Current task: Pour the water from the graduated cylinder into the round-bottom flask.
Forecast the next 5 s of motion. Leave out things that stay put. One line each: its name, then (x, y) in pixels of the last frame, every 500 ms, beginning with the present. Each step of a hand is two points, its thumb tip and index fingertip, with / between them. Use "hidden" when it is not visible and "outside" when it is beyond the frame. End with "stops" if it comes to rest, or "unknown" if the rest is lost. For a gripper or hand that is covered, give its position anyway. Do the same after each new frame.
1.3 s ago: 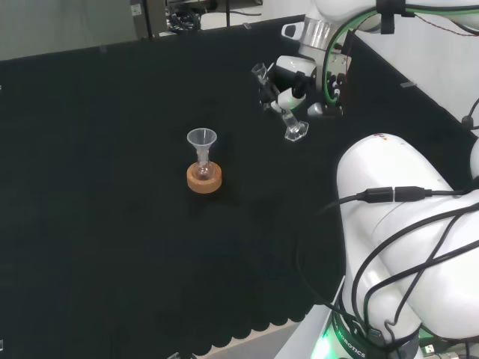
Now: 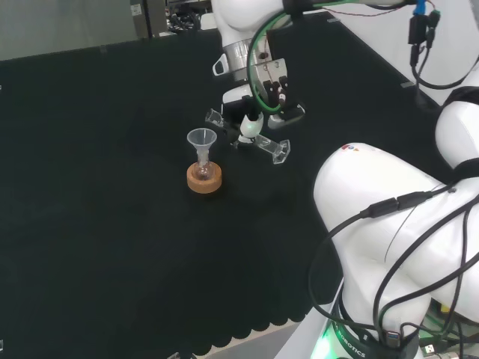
glass graduated cylinder: (246, 134) (252, 133) (256, 131) (254, 130) (252, 129) (252, 125) (251, 124) (254, 123) (255, 120) (257, 117) (257, 114)
white and black robot hand: (243, 138)/(228, 129) (248, 138)/(232, 129) (252, 138)/(235, 129) (251, 138)/(233, 129) (249, 138)/(231, 128) (250, 135)/(231, 124) (249, 135)/(230, 124) (251, 134)/(233, 123) (252, 131)/(234, 121) (254, 129)/(235, 119) (254, 127)/(235, 118)

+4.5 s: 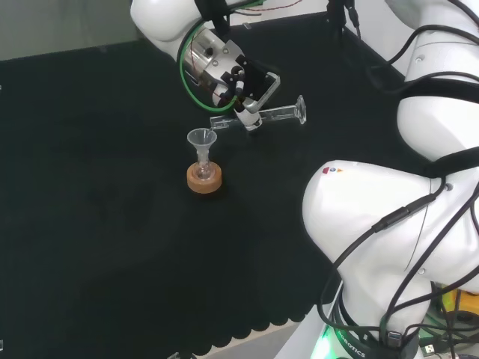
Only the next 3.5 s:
glass graduated cylinder: (257, 117) (257, 114) (255, 114) (254, 113) (249, 114) (246, 114) (261, 109) (263, 99)
white and black robot hand: (254, 129)/(235, 119) (254, 127)/(235, 118) (252, 127)/(233, 118) (252, 126)/(233, 118) (247, 126)/(228, 117) (243, 126)/(225, 116) (257, 120)/(240, 106) (259, 108)/(245, 92)

